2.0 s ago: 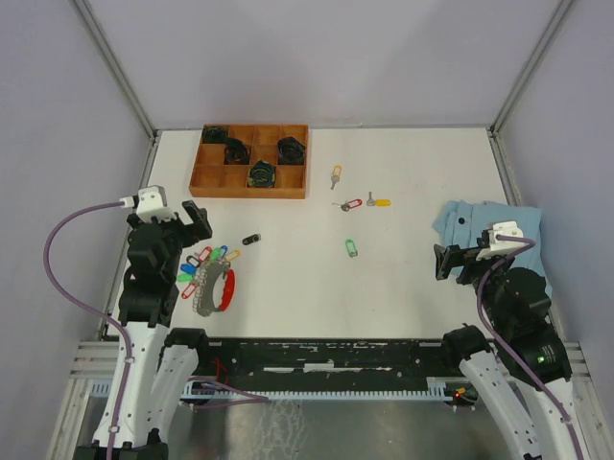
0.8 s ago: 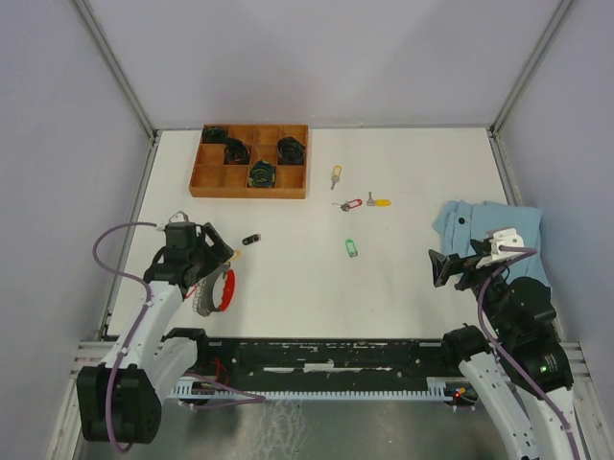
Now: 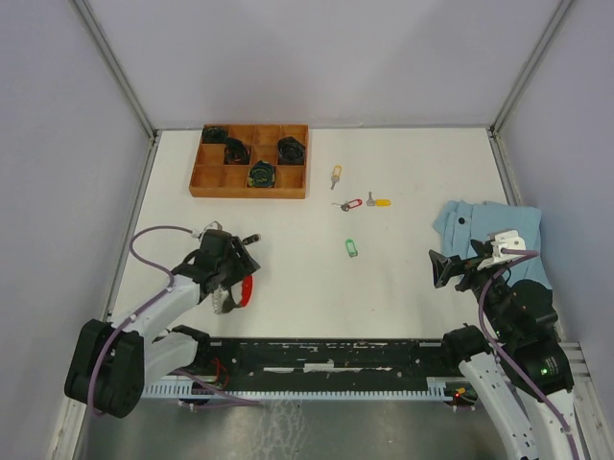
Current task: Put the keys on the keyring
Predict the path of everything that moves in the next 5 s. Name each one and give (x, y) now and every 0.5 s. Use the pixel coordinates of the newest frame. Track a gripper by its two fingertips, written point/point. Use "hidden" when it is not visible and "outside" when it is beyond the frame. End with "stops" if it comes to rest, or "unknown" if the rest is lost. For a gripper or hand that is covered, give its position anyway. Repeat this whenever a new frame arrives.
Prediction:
large keyring with red handle and tagged keys: (226, 282) (286, 282) (335, 273) (333, 271) (334, 270) (333, 270) (329, 269) (325, 268) stops
robot's left gripper: (242, 277)/(258, 266) (296, 272)/(309, 267) (342, 264)/(356, 261) (326, 259)/(343, 259) (324, 284)/(334, 285) (325, 294)/(331, 295) (307, 289)/(315, 290) (292, 285)/(302, 285) (291, 286)/(301, 287) (299, 290)/(308, 290) (304, 287)/(312, 288)
robot's right gripper: (431, 248)/(468, 239) (431, 249)/(468, 239) (432, 248)/(469, 239) (419, 249)/(454, 238) (382, 255)/(405, 245) (360, 266)/(380, 257) (342, 280)/(358, 269) (328, 280)/(334, 274) (323, 284)/(329, 277) (324, 284)/(324, 284) (325, 285)/(325, 285)

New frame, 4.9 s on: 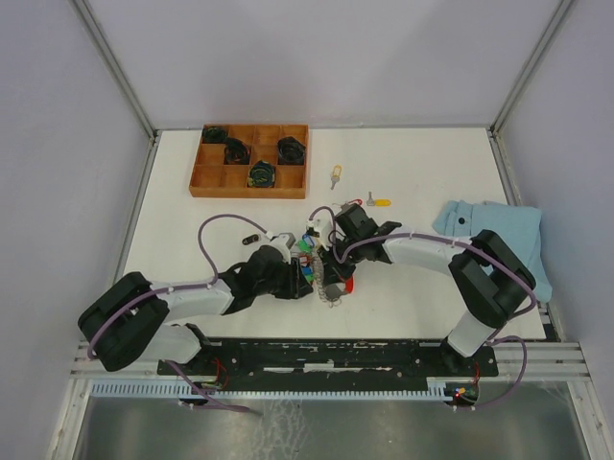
robot's left gripper: (303, 288)/(312, 289) (306, 286)/(313, 286) (309, 287)/(316, 287) (320, 285)/(322, 285) (321, 286)/(323, 286) (322, 287)/(326, 287) (323, 286)/(327, 286) (325, 285)/(328, 285) (327, 285)/(327, 285) (325, 282)/(325, 282) (319, 264)/(319, 264)
robot's right gripper: (324, 283)/(324, 283) (325, 293)/(326, 291) (328, 291)/(331, 285) (336, 289)/(341, 281) (336, 286)/(341, 278) (336, 287)/(342, 279) (337, 287)/(342, 279) (337, 288)/(342, 279) (337, 287)/(342, 279) (334, 288)/(343, 275) (333, 267)/(347, 250)

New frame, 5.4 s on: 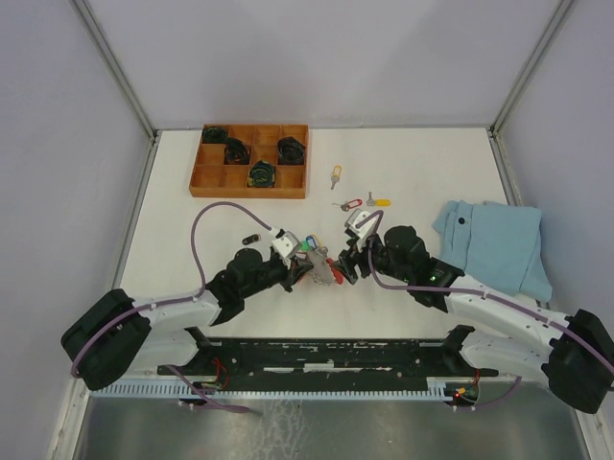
large keyring with red handle and tagged keys: (319, 264) (321, 268) (321, 271) (323, 274) (324, 275) (326, 277) stops
robot's left gripper: (313, 264)/(313, 264) (317, 279)/(317, 279) (319, 280)/(319, 280) (319, 283)/(319, 283) (320, 285)/(320, 285) (318, 280)/(318, 282) (312, 278)/(315, 283) (317, 274)/(320, 279) (322, 274)/(324, 279) (322, 275)/(324, 280) (327, 278)/(328, 280)
robot's right gripper: (331, 263)/(345, 243) (326, 279)/(334, 258) (325, 288)/(327, 276) (321, 287)/(321, 279) (320, 286)/(320, 284) (322, 280)/(322, 280) (330, 271)/(330, 271) (333, 276)/(333, 276) (331, 276)/(331, 276) stops

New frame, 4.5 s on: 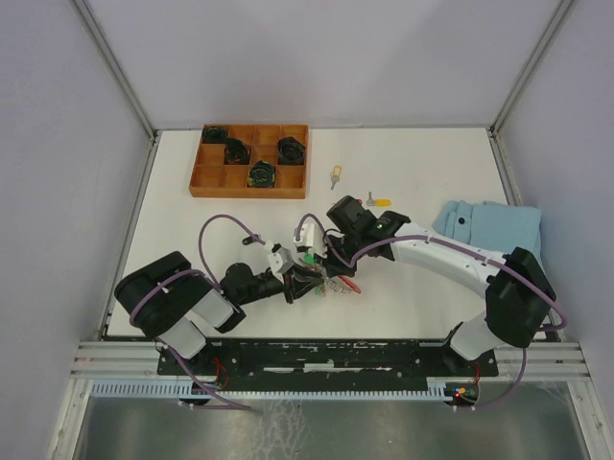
large keyring with red handle and tagged keys: (330, 277) (330, 278) (322, 269) (309, 259) (305, 257) (307, 259) (309, 261) (310, 261) (310, 262) (311, 266) (313, 269)
robot's left gripper: (323, 276)/(324, 279) (328, 279)/(328, 280) (322, 269)/(322, 269) (305, 248)/(305, 248) (315, 254)/(315, 254) (323, 269)/(329, 269) (296, 242)/(303, 241) (292, 247)/(298, 246) (296, 250)/(300, 249) (295, 252)/(299, 252) (294, 255)/(298, 255)
robot's right gripper: (328, 274)/(328, 274) (328, 278)/(328, 278) (329, 272)/(330, 265) (331, 262)/(339, 246) (332, 269)/(343, 256) (339, 275)/(351, 267) (325, 262)/(335, 258) (323, 265)/(332, 261) (325, 269)/(328, 267) (326, 271)/(328, 271) (325, 276)/(325, 276)

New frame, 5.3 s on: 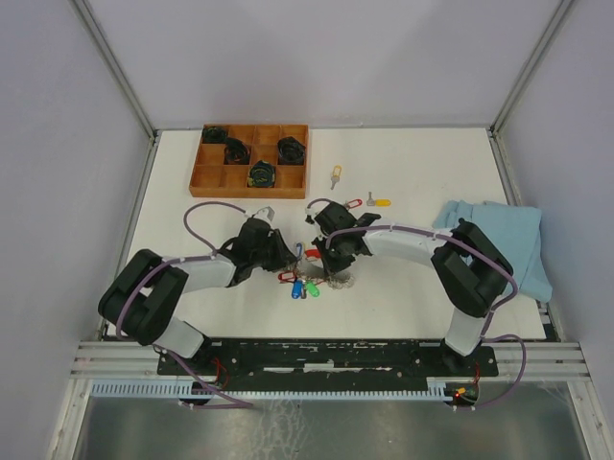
large keyring with red handle and tagged keys: (315, 270) (313, 277) (312, 268) (312, 272) (317, 270) (315, 271) (313, 276) (314, 281) stops
robot's left gripper: (293, 260)/(295, 259) (295, 279)/(298, 278) (294, 253)/(299, 252) (309, 260)/(313, 260) (304, 263)/(308, 264) (295, 251)/(300, 254) (302, 256)/(306, 261) (310, 260)/(311, 263) (314, 265)/(315, 266) stops
robot's right gripper: (327, 274)/(327, 274) (327, 263)/(327, 263) (323, 252)/(323, 252) (309, 244)/(309, 244) (308, 245)/(308, 245) (308, 249)/(308, 249) (310, 255)/(310, 255) (314, 261)/(314, 261) (315, 263)/(315, 263) stops

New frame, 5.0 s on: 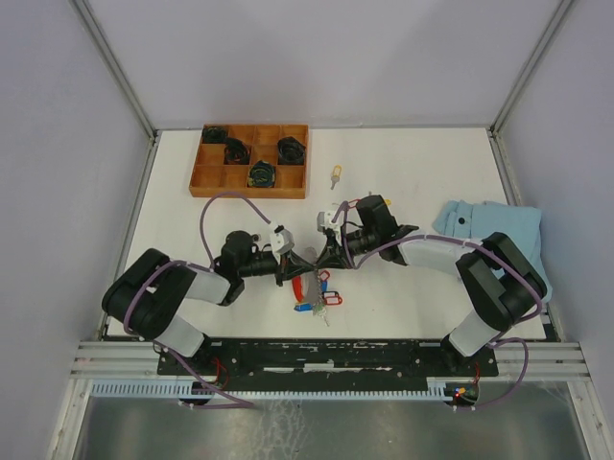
large keyring with red handle and tagged keys: (314, 286) (314, 287) (314, 287) (313, 286) (308, 279) (306, 271) (304, 279) stops
robot's left gripper: (314, 268)/(314, 268) (316, 267)/(316, 267) (317, 268)/(317, 268) (313, 264)/(315, 268) (307, 257)/(309, 263) (305, 254)/(308, 260) (309, 260)/(311, 265) (309, 260)/(311, 266) (312, 264)/(313, 270) (316, 269)/(317, 272) (317, 268)/(317, 271)
robot's right gripper: (317, 265)/(317, 264) (319, 267)/(319, 265) (319, 266)/(319, 265) (317, 264)/(317, 264) (311, 254)/(311, 254) (309, 251)/(309, 251) (310, 263)/(310, 263) (318, 261)/(318, 261) stops

